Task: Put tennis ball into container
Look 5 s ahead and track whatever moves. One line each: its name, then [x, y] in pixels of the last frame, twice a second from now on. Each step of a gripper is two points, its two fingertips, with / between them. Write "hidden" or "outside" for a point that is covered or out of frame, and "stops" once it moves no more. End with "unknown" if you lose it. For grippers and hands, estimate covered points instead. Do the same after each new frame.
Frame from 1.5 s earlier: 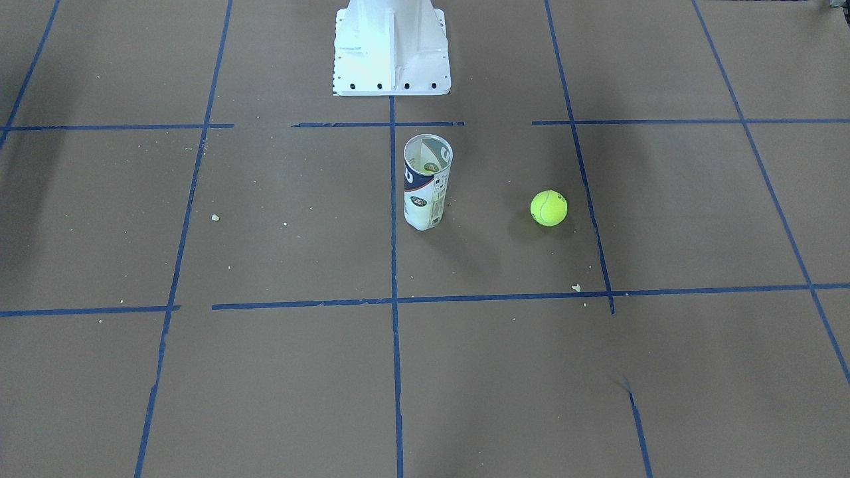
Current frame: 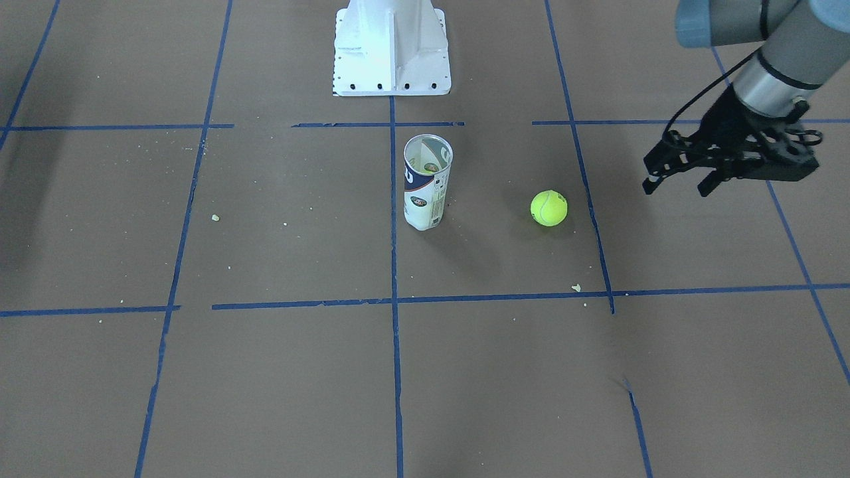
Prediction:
yellow tennis ball: [549, 208] [549, 208] [549, 208] [549, 208] [549, 208] [549, 208] [549, 208] [549, 208] [549, 202] [550, 178] [552, 141]
robot's left gripper: [700, 194]/[648, 192] [606, 192]/[558, 194] [586, 201]/[540, 204] [578, 210]/[534, 214] [574, 219]/[532, 222] [574, 220]/[532, 222] [572, 218]/[530, 221] [567, 215]/[527, 217] [561, 214]/[531, 216] [572, 181]/[539, 183] [599, 129]/[562, 132]

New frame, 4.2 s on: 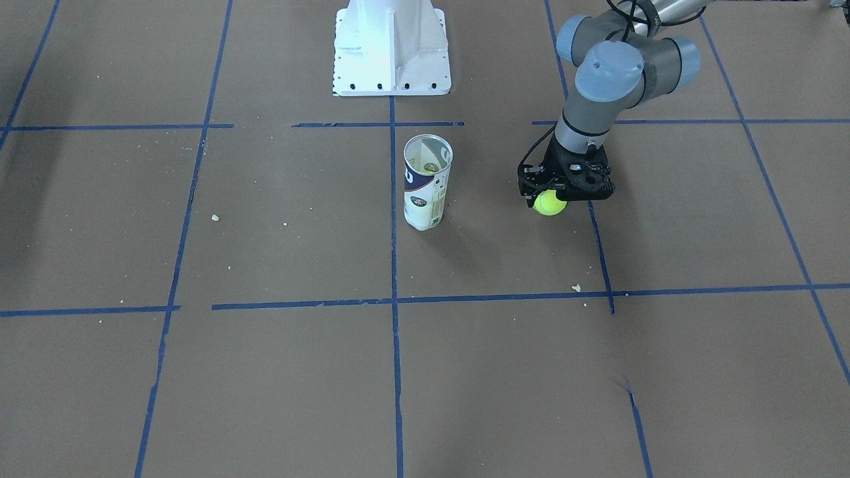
yellow tennis ball: [550, 198] [551, 161] [552, 124] [521, 115] [476, 126] [446, 135] [431, 144] [429, 151] [428, 159] stops
robot's left gripper: [561, 206]/[531, 207] [592, 158]/[557, 161] [586, 120]/[549, 123] [529, 127]/[493, 133] [469, 134]/[432, 143] [447, 142]/[410, 152] [449, 149]/[413, 160] [448, 148]/[412, 159] [455, 142]/[404, 157] [485, 135]/[431, 145] [612, 176]/[554, 175]

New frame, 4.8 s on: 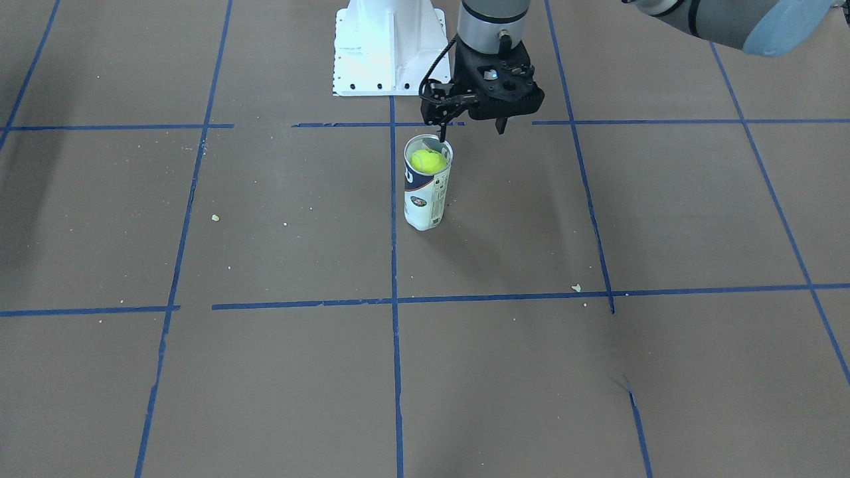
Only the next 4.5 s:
robot's left gripper: [542, 148]/[485, 151] [725, 203]/[665, 197] outside/[840, 182] outside outside outside stops

